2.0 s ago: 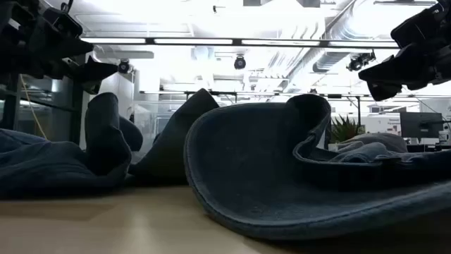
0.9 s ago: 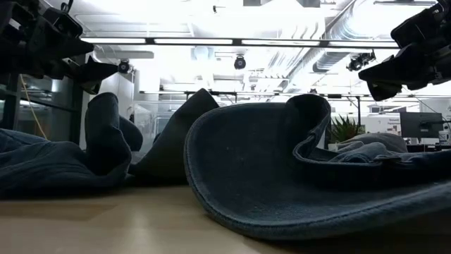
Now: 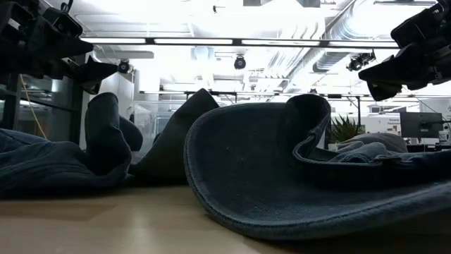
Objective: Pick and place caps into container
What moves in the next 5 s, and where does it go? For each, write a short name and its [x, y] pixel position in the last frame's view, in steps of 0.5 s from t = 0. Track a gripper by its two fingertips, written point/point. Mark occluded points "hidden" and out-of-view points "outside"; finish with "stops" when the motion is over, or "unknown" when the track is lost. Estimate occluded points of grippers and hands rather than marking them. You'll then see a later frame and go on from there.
robot's left gripper: [115, 74]/[91, 54] [115, 74]/[92, 54] [115, 74]/[92, 54] [115, 74]/[92, 54] [115, 74]/[91, 54] [116, 75]/[93, 55] [115, 73]/[93, 52] [119, 61]/[103, 30] [121, 93]/[120, 74] [88, 97]/[97, 79] [46, 115]/[64, 93]

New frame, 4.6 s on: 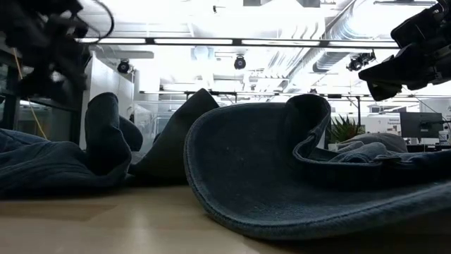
blue cloth cap: [69, 155] [69, 155] [69, 156] [71, 157] [72, 158] [75, 158] [74, 158] [70, 159] [75, 144] [98, 105] [121, 66]
robot's left gripper: [71, 109]/[84, 92] [35, 117]/[56, 95] [3, 149]/[37, 129] outside/[30, 150] outside outside outside outside outside [21, 107]/[23, 106] [86, 49]/[87, 48]

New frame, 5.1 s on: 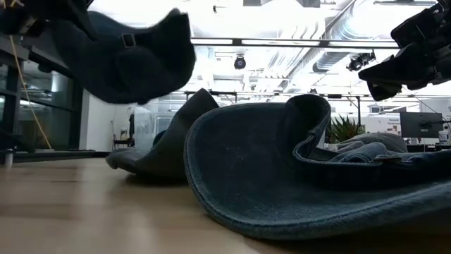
blue cloth cap: [125, 58] [137, 50] [151, 42] [186, 36] [226, 32] [249, 31] [251, 28] [251, 27] [248, 26] stops
robot's left gripper: [94, 43]/[95, 43] [108, 42]/[109, 41] [119, 35]/[120, 34] [156, 37]/[157, 36] [199, 36]/[200, 35] [218, 39]/[219, 38] [220, 34]/[220, 33] [220, 33]/[221, 32] stops
robot's right gripper: [361, 75]/[361, 75] [361, 75]/[360, 75] [359, 70]/[359, 70] [349, 49]/[349, 49] [341, 44]/[341, 44] [331, 53]/[329, 54] [317, 46]/[316, 53] [261, 38]/[266, 45] [237, 10]/[245, 19] [240, 21]/[249, 31] [241, 23]/[244, 28]

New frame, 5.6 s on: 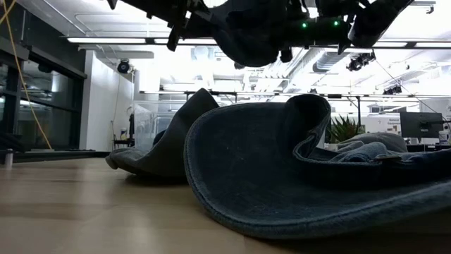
blue cloth cap: [249, 25] [247, 33] [230, 45] [203, 60] [188, 76] [186, 84] [187, 92] [189, 109] [191, 129] [192, 133] [192, 133]
robot's left gripper: [220, 34]/[223, 28] [189, 35]/[201, 26] [161, 34]/[174, 29] [130, 42]/[145, 44] [115, 30]/[129, 25] [117, 22]/[129, 14] [118, 18]/[129, 6] [118, 18]/[129, 6] [117, 19]/[129, 7] [110, 32]/[121, 23] [112, 58]/[123, 48]
robot's right gripper: [243, 36]/[243, 36] [239, 45]/[239, 45] [239, 37]/[239, 37] [197, 62]/[197, 62] [189, 79]/[189, 79] [183, 85]/[183, 85] [183, 91]/[184, 92] [183, 93]/[189, 100] [198, 91]/[205, 95] [216, 81]/[219, 87] [248, 43]/[242, 54]

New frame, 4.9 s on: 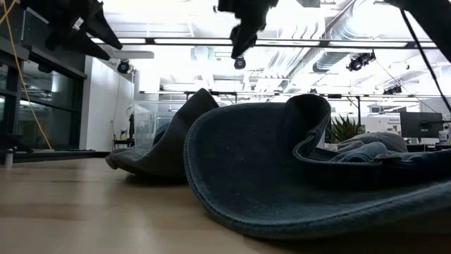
blue denim cap: [310, 171] [310, 171] [310, 171] [310, 171] [310, 171] [310, 171] [307, 170] [296, 168] [289, 164] [277, 137] [265, 104]
robot's left gripper: [111, 58]/[122, 48] [110, 57]/[119, 46] [102, 47]/[108, 29] [103, 54]/[108, 37] [114, 56]/[118, 36] [125, 65]/[132, 39] [131, 91]/[138, 62] [145, 101]/[154, 61] [138, 126]/[149, 85] [137, 126]/[148, 86] [148, 85]/[156, 41]
robot's right gripper: [239, 49]/[234, 58] [276, 41]/[268, 54] [359, 43]/[364, 69] [418, 89]/[434, 119] [437, 96]/[448, 125] [422, 137]/[426, 161] [402, 160]/[405, 179] [376, 147]/[378, 173] [364, 127]/[365, 157] [369, 143]/[369, 145] [342, 76]/[342, 77]

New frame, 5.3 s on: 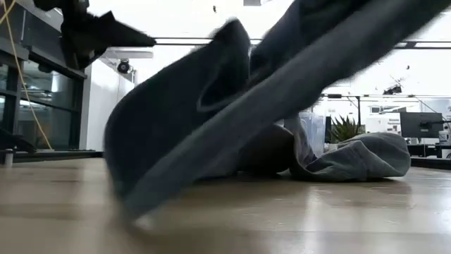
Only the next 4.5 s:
blue denim cap: [257, 85] [254, 47] [250, 8] [245, 1] [252, 1] hidden hidden hidden hidden hidden
robot's left gripper: [156, 43]/outside [167, 28]/outside [193, 1]/outside [200, 1]/outside [223, 5]/outside outside outside outside outside outside
robot's right gripper: [312, 13]/[312, 13] outside outside outside outside outside outside outside outside outside

